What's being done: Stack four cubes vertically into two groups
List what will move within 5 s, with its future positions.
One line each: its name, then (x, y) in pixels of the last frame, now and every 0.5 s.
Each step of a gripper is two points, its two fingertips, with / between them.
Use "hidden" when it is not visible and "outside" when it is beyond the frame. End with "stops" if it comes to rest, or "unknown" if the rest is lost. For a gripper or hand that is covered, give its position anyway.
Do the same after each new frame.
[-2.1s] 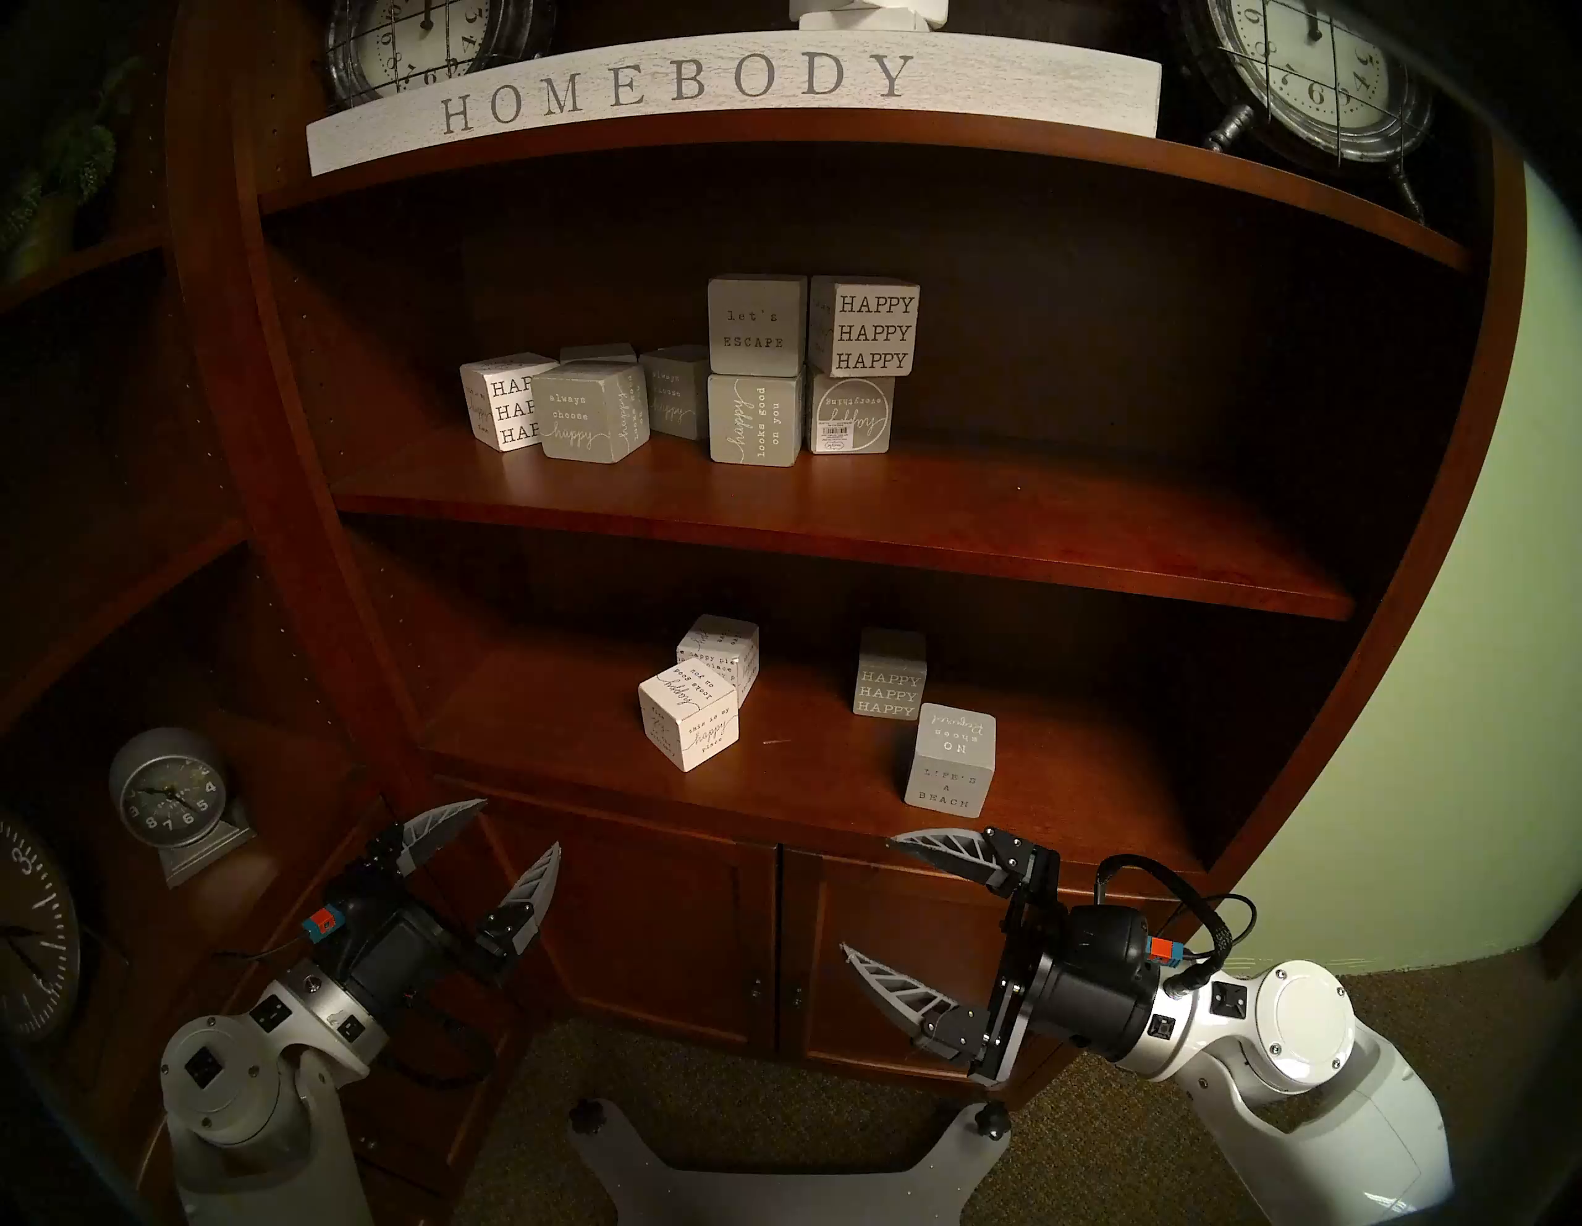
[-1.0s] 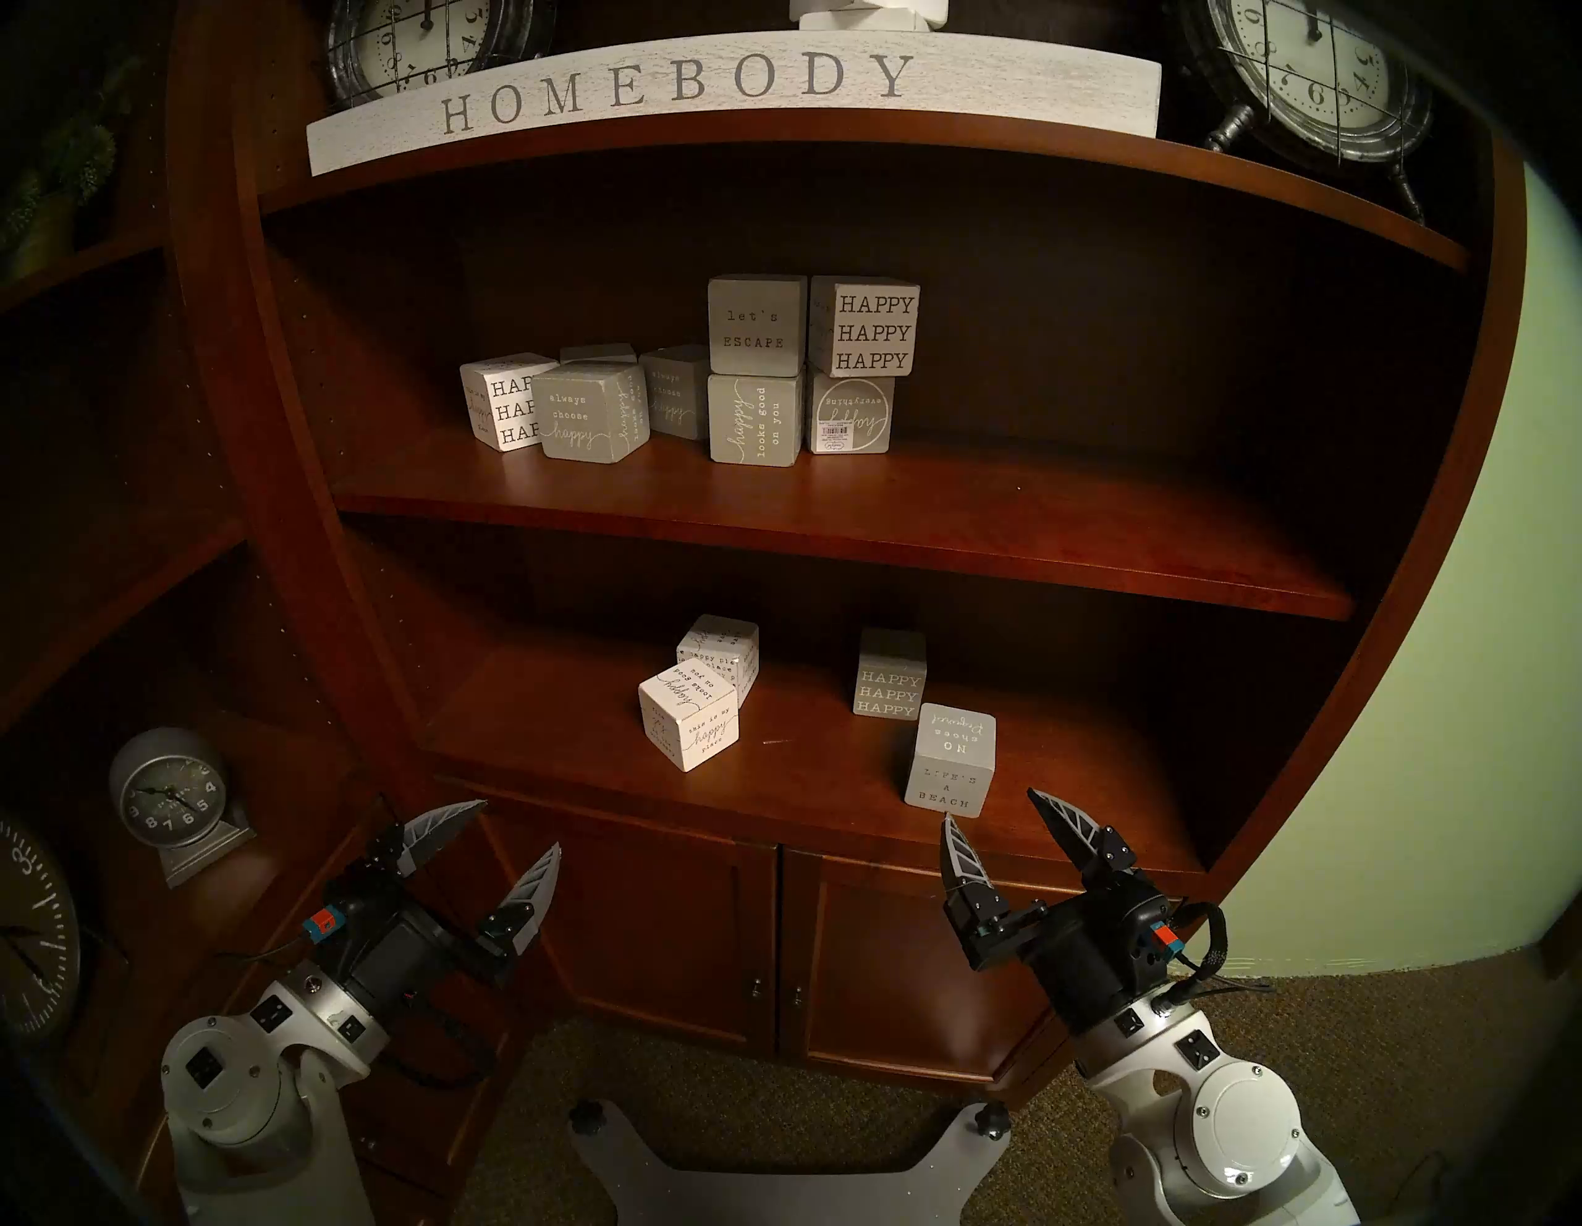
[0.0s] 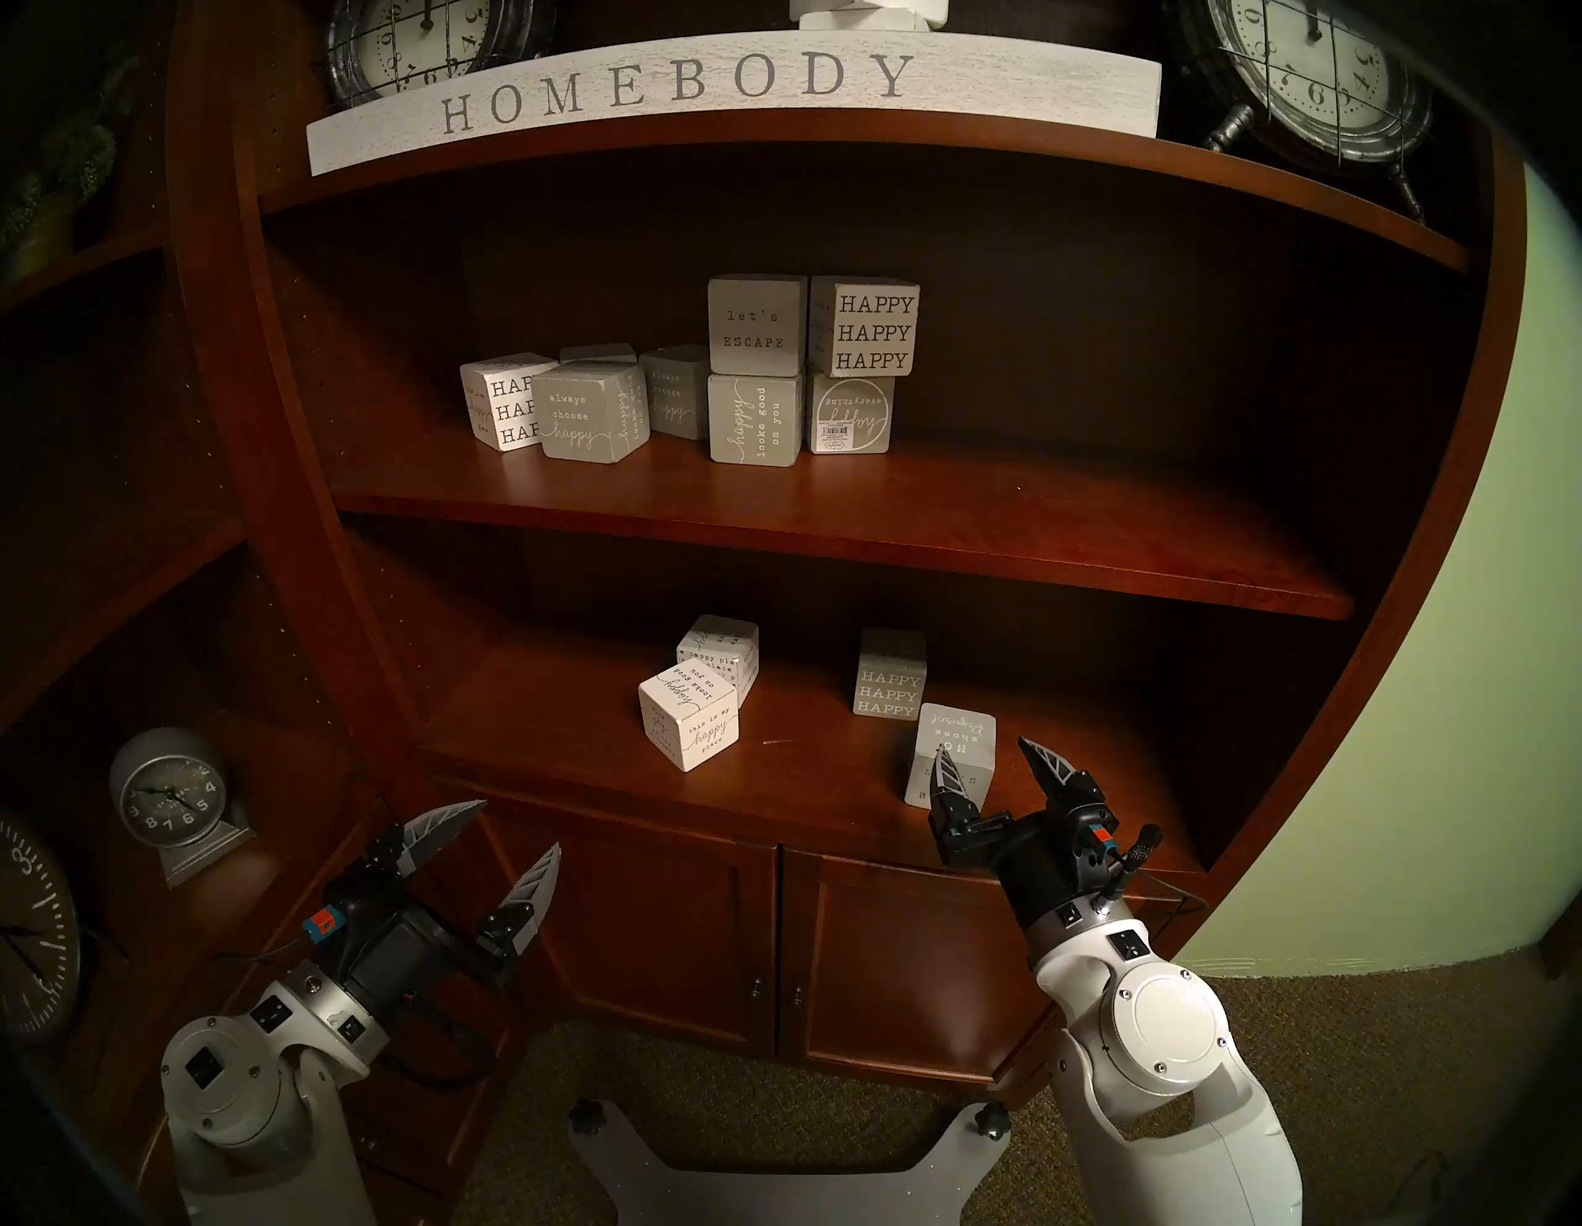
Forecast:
gray lettered cube: (952, 759) (952, 759) (952, 759) (951, 759) (947, 759) (944, 760) (940, 761) (939, 754) (934, 715) (928, 682) (918, 656)
robot's right gripper: (1016, 737)/(939, 746) (1004, 734)/(931, 738) (994, 721)/(921, 722) (984, 722)/(911, 725) (984, 721)/(910, 721) (972, 749)/(900, 751) (968, 758)/(896, 762) (956, 757)/(904, 761) (953, 727)/(904, 730) (946, 670)/(897, 671) (938, 644)/(890, 643)

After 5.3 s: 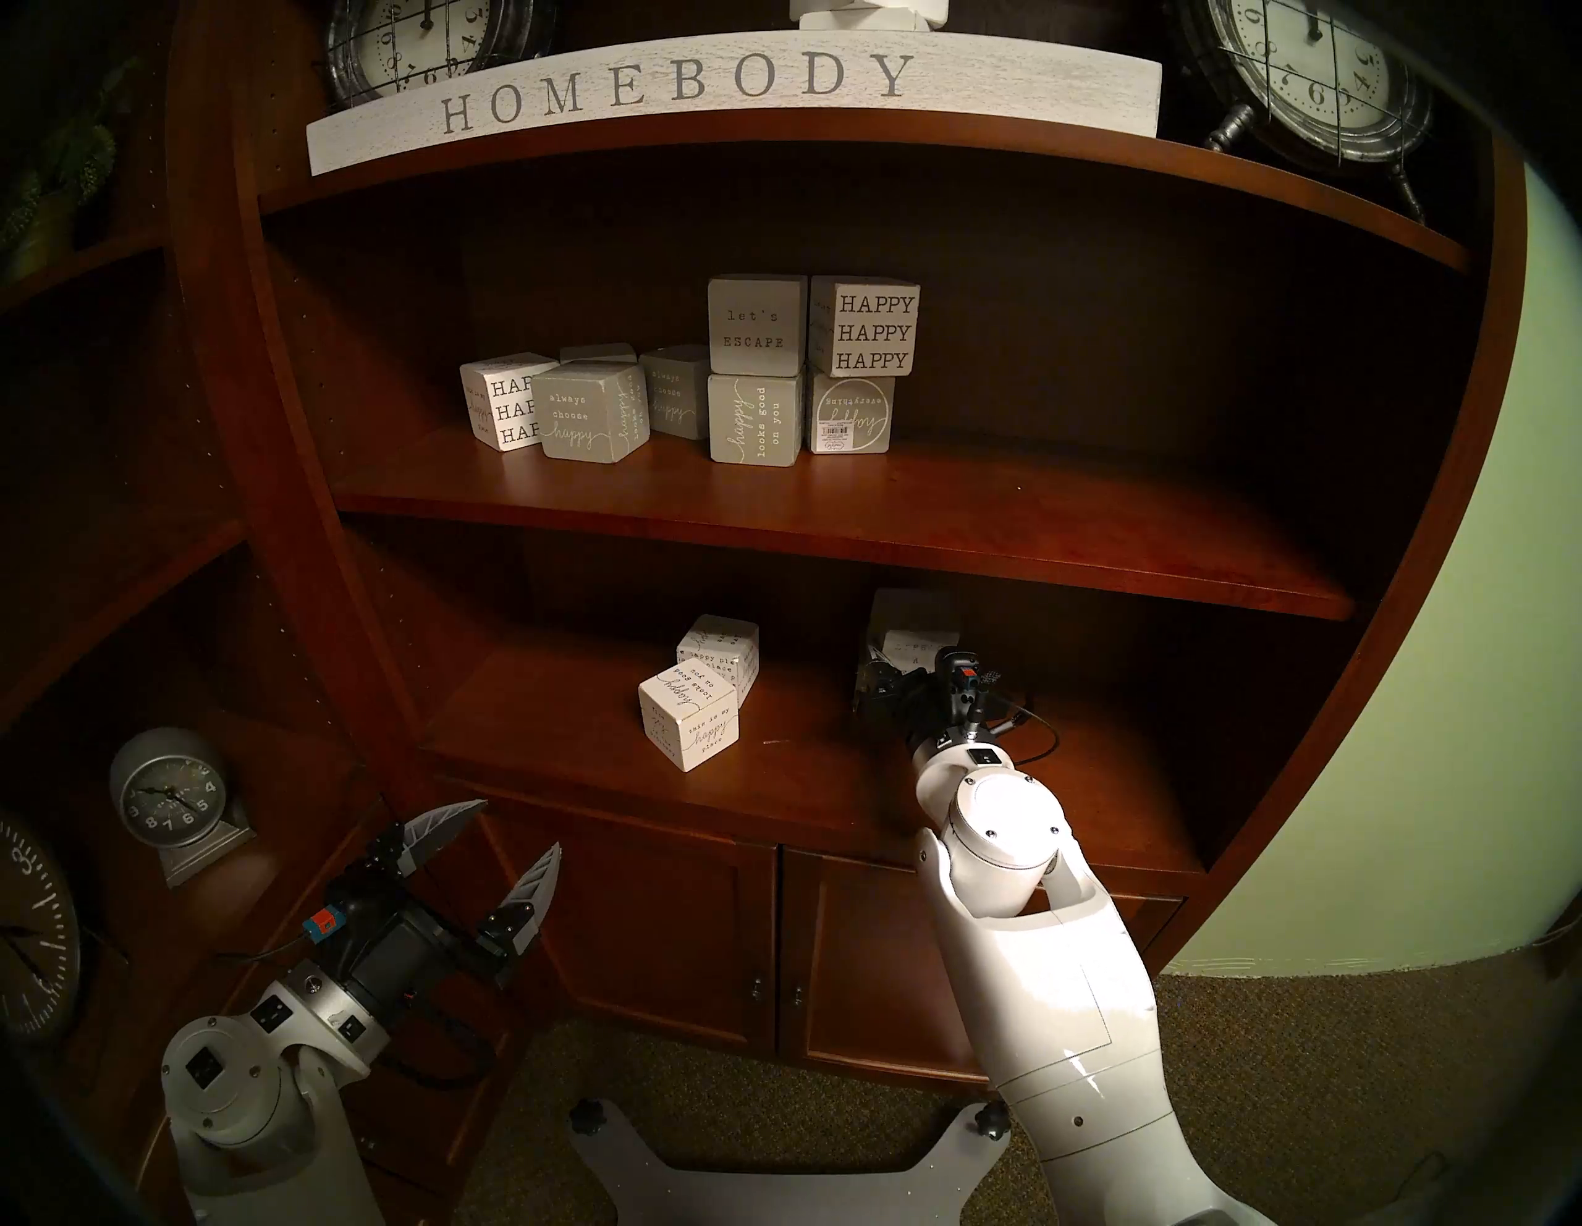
gray lettered cube: (912, 640) (905, 626) (898, 615) (890, 613) (890, 618) stops
robot's right gripper: (929, 641)/(883, 640) (918, 623)/(874, 620) (912, 606)/(868, 602) (905, 610)/(861, 606) (906, 622)/(861, 618) (913, 627)/(869, 624) (922, 627)/(878, 623) (916, 629)/(867, 624) stops

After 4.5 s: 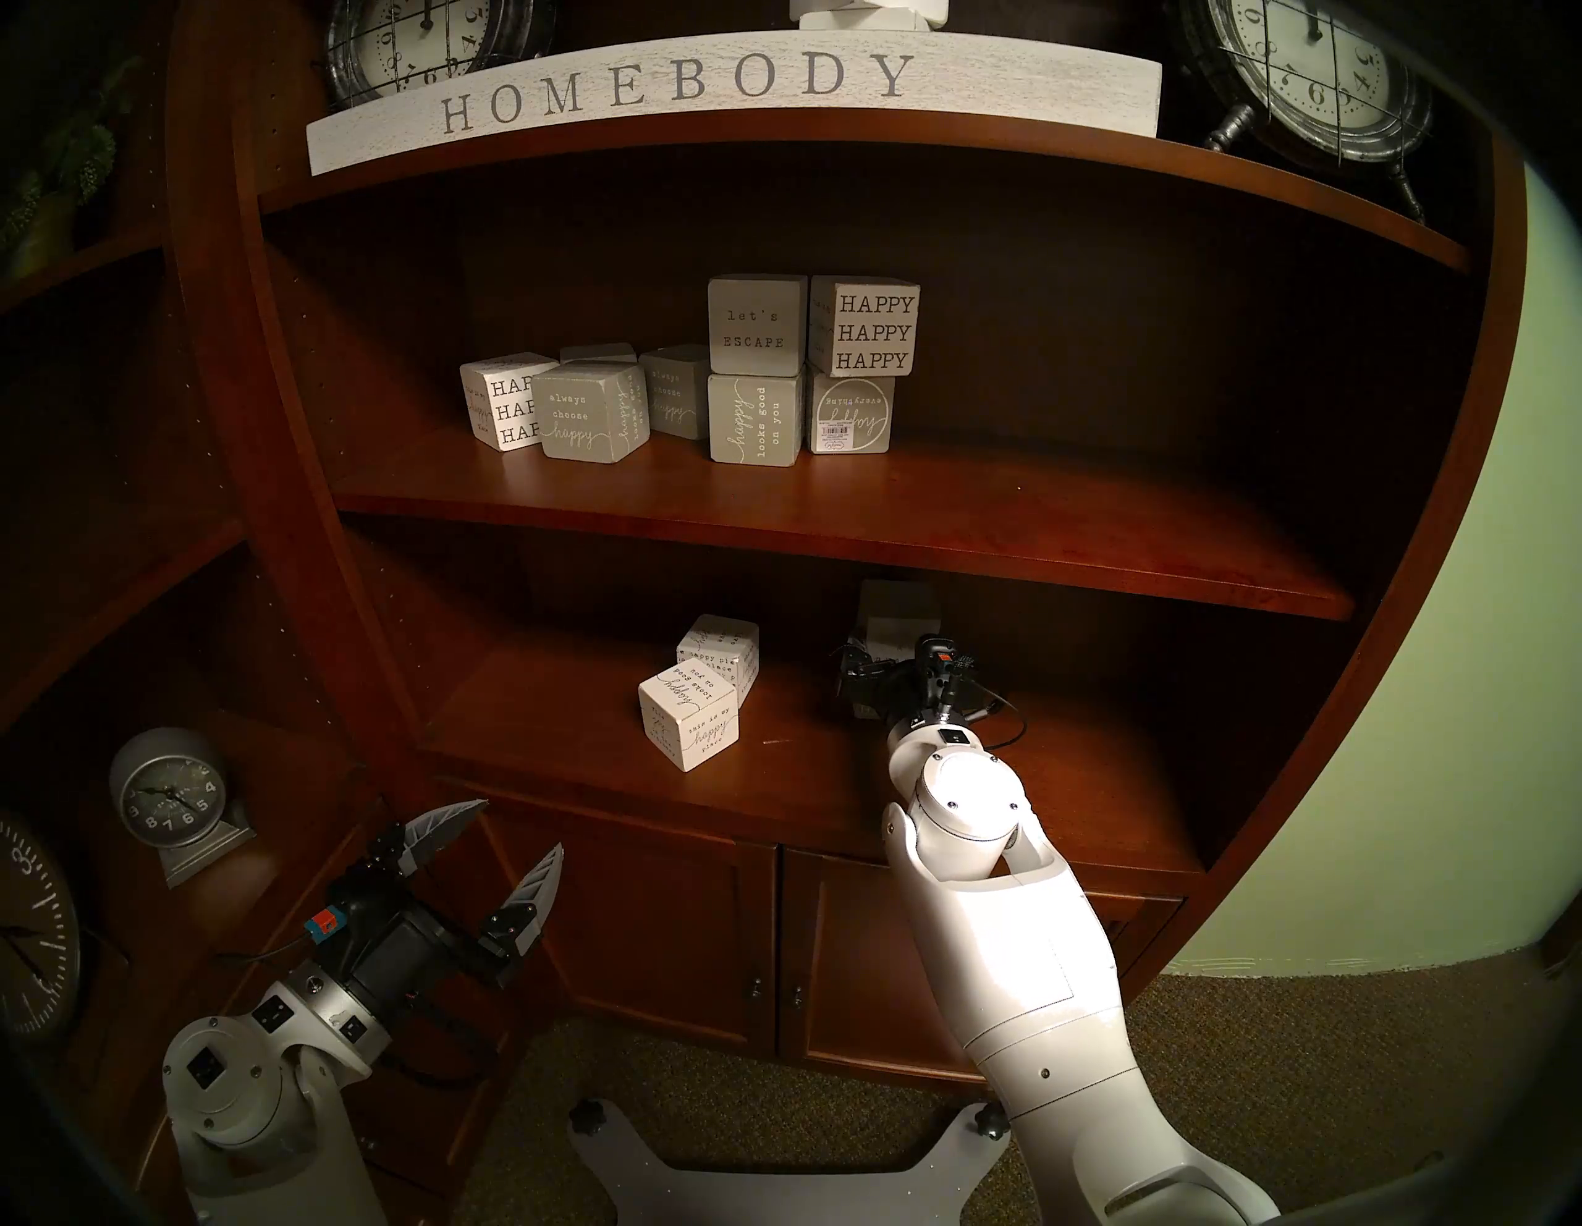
robot's right gripper: (922, 633)/(861, 628) (924, 637)/(858, 632) (925, 634)/(859, 630) (928, 624)/(860, 620) (931, 612)/(861, 608) (935, 605)/(864, 601) (935, 596)/(864, 592) (939, 586)/(866, 582) (935, 586)/(861, 582) (897, 609)/(822, 616) (861, 648)/(787, 673)

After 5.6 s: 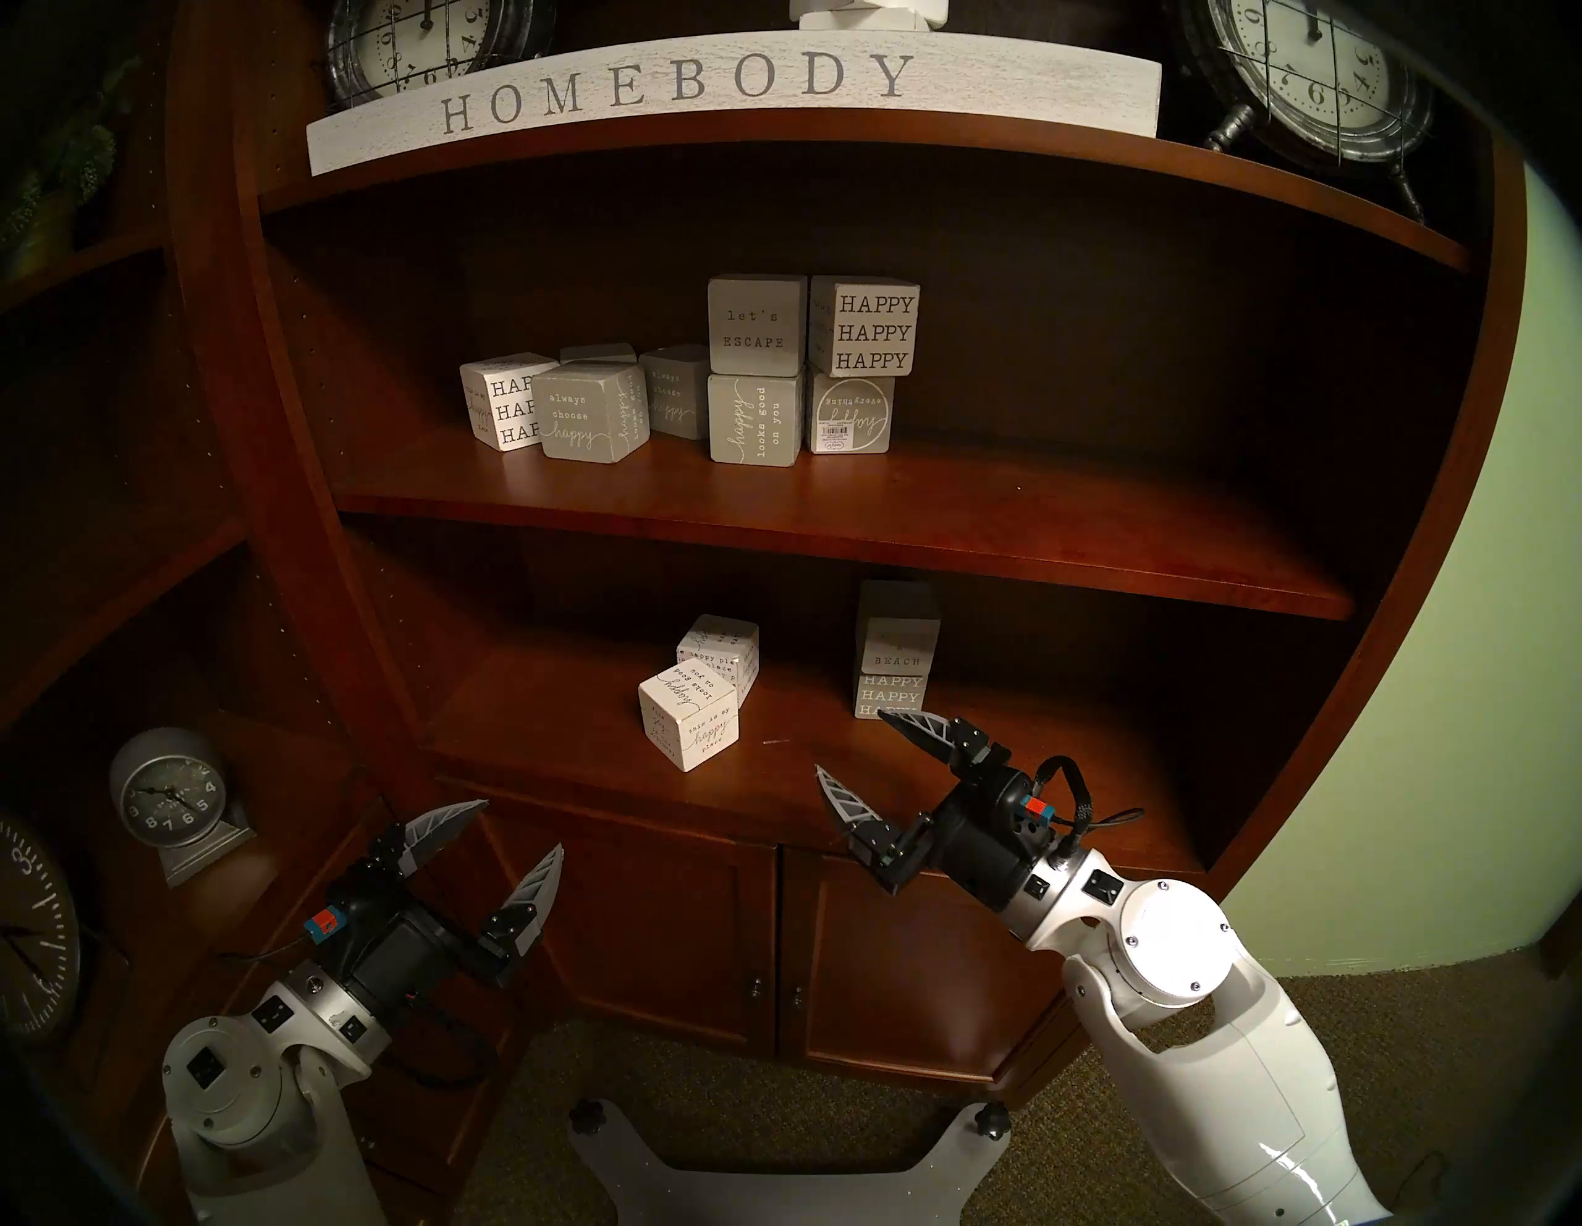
robot's left gripper: (488, 800)/(563, 840) (488, 800)/(563, 840) (488, 800)/(563, 840) (505, 784)/(574, 824) (550, 745)/(609, 785) (577, 724)/(633, 761) (598, 702)/(652, 739) (621, 694)/(671, 732) (628, 682)/(678, 719) (640, 669)/(689, 708) (653, 673)/(700, 710)
robot's right gripper: (877, 710)/(817, 765) (888, 750)/(839, 817) stops

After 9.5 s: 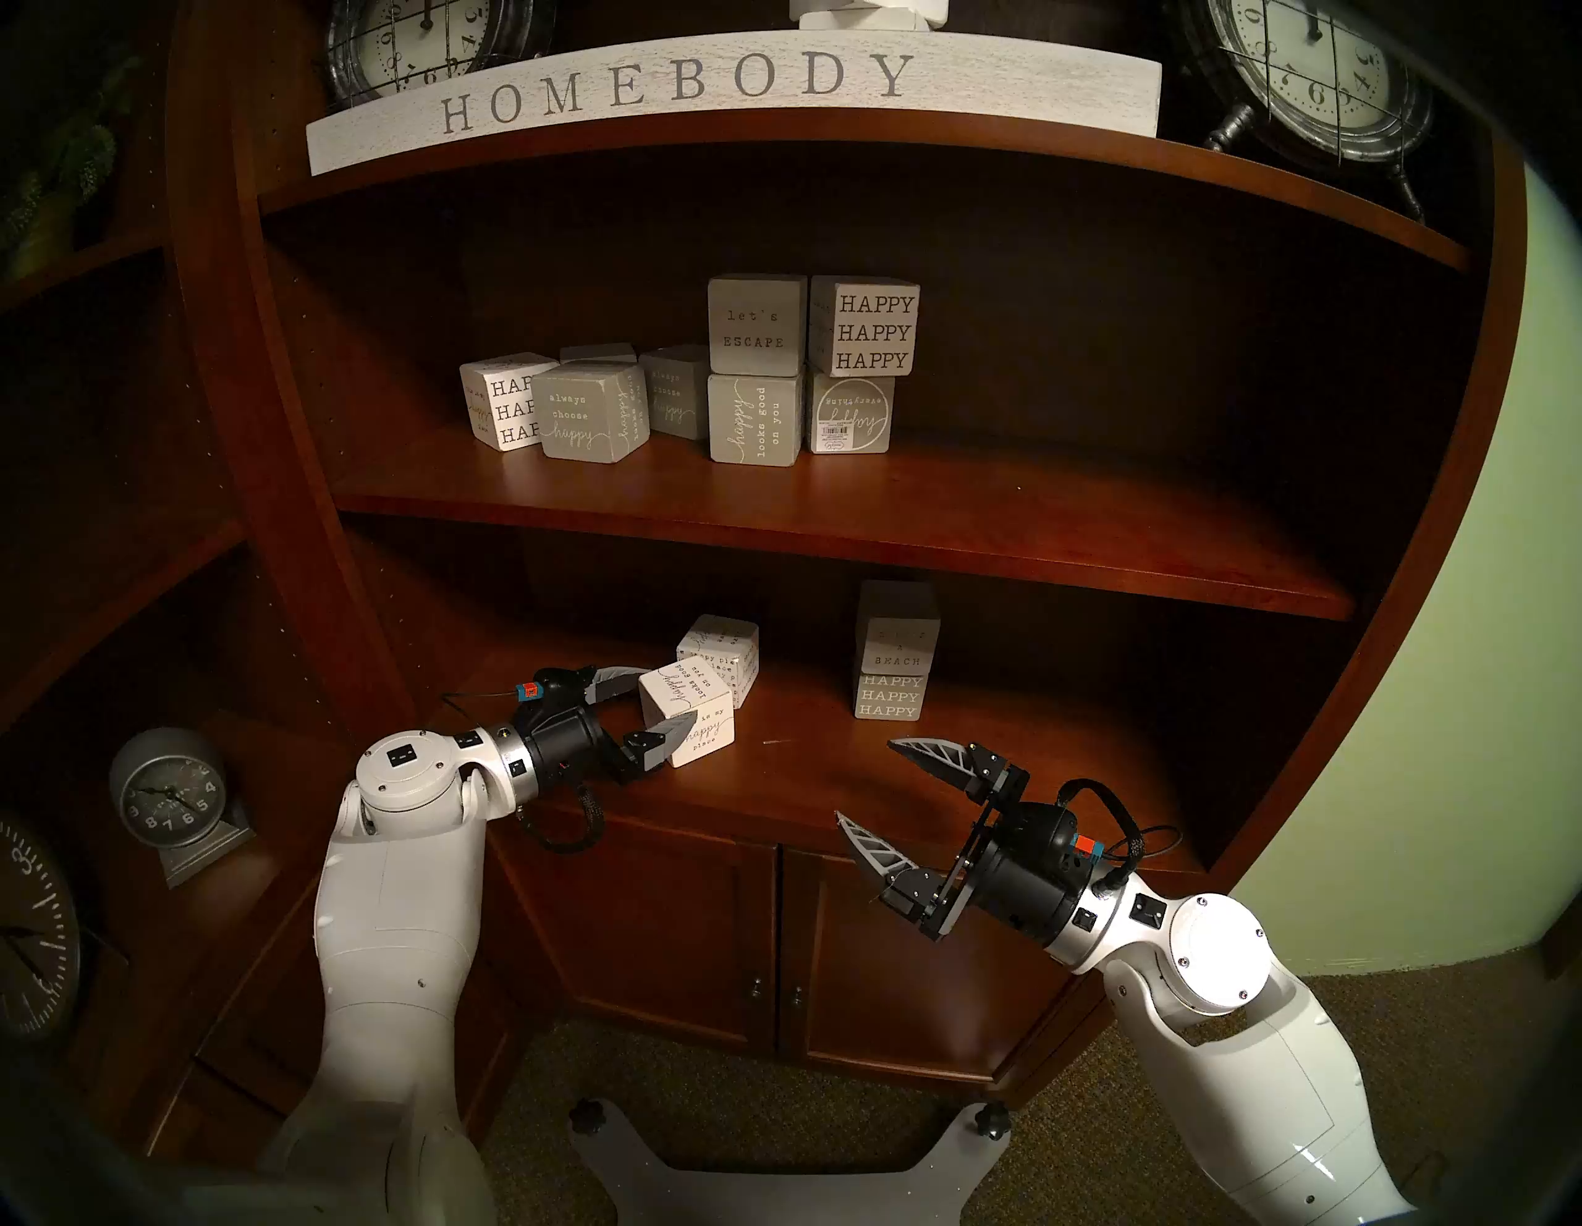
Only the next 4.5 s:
white lettered cube: (687, 709) (685, 708) (682, 708) (675, 709) (662, 676) (669, 649) (667, 640) (667, 623) (672, 613) (690, 606)
robot's left gripper: (654, 672)/(696, 710) (660, 678)/(701, 714) (655, 676)/(696, 711) (651, 682)/(683, 711) (634, 647)/(671, 670) (645, 624)/(684, 645) (641, 613)/(681, 633) (641, 596)/(682, 619) (646, 588)/(687, 608) (664, 581)/(705, 602)

